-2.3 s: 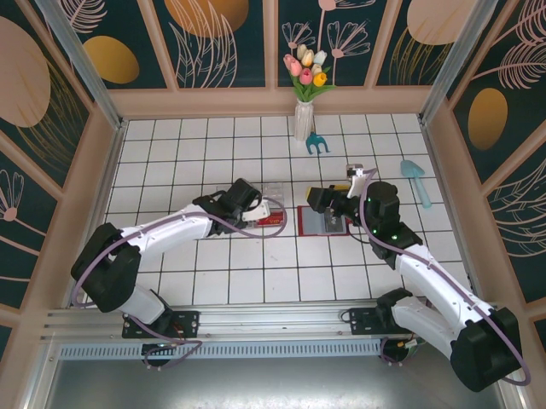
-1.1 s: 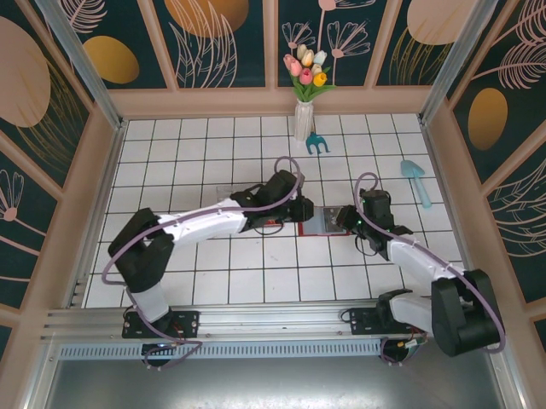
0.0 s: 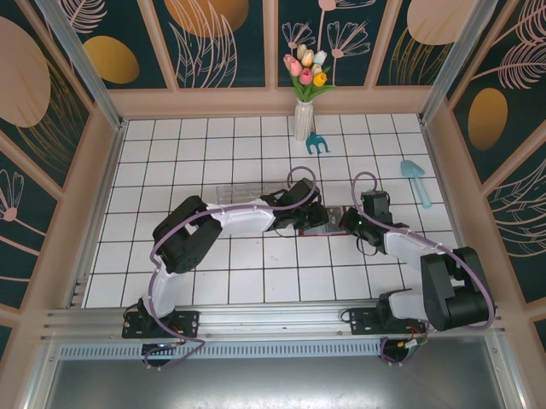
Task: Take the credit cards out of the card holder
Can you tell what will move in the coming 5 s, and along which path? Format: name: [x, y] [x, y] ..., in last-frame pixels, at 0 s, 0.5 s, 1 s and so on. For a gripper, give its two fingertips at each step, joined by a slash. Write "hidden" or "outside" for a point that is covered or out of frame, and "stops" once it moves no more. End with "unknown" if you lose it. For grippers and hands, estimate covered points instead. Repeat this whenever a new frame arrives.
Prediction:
black credit card: [334, 220] [334, 220] [334, 220] [334, 220] [334, 220] [334, 219] [327, 219] [323, 217] [317, 209] hidden hidden
robot's left gripper: [319, 220]/[325, 218] [321, 222]/[327, 219] [323, 221]/[325, 220] [321, 221]/[325, 220] [324, 221]/[327, 220] [325, 221]/[326, 221] [318, 219]/[319, 219] [314, 219]/[315, 219] [307, 208]/[307, 207] [271, 186]/[272, 186] [245, 203]/[245, 204]
robot's right gripper: [344, 219]/[344, 220] [341, 220]/[341, 220] [341, 219]/[341, 220] [340, 220]/[340, 220] [340, 220]/[340, 220] [341, 219]/[341, 219] [343, 219]/[343, 219] [343, 219]/[343, 219] [344, 213]/[344, 213] [336, 192]/[352, 198] [334, 189]/[355, 196]

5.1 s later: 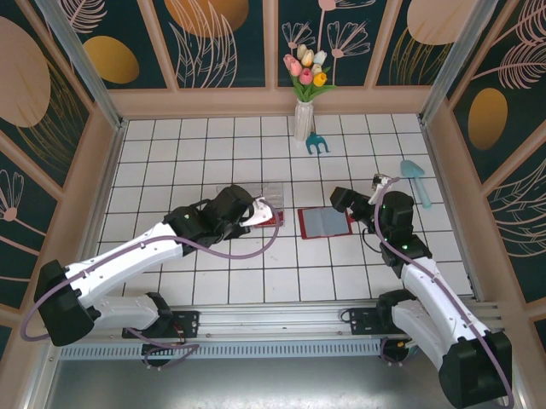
robot's left gripper: [241, 208]/[242, 209] [230, 230]/[230, 231] [235, 222]/[235, 223] [235, 224]/[235, 225] [235, 225]/[235, 226] [234, 221]/[234, 225] [232, 215]/[234, 226] [236, 172]/[258, 197] [175, 166]/[209, 165] [133, 190]/[163, 179] [139, 189]/[169, 180]
robot's right gripper: [334, 189]/[356, 196] [334, 191]/[356, 198] [334, 193]/[356, 200] [334, 193]/[355, 200] [334, 193]/[355, 200] [334, 194]/[355, 201] [334, 194]/[355, 201] [335, 193]/[357, 201] [354, 177]/[380, 188] [373, 180]/[403, 188] [370, 185]/[398, 190]

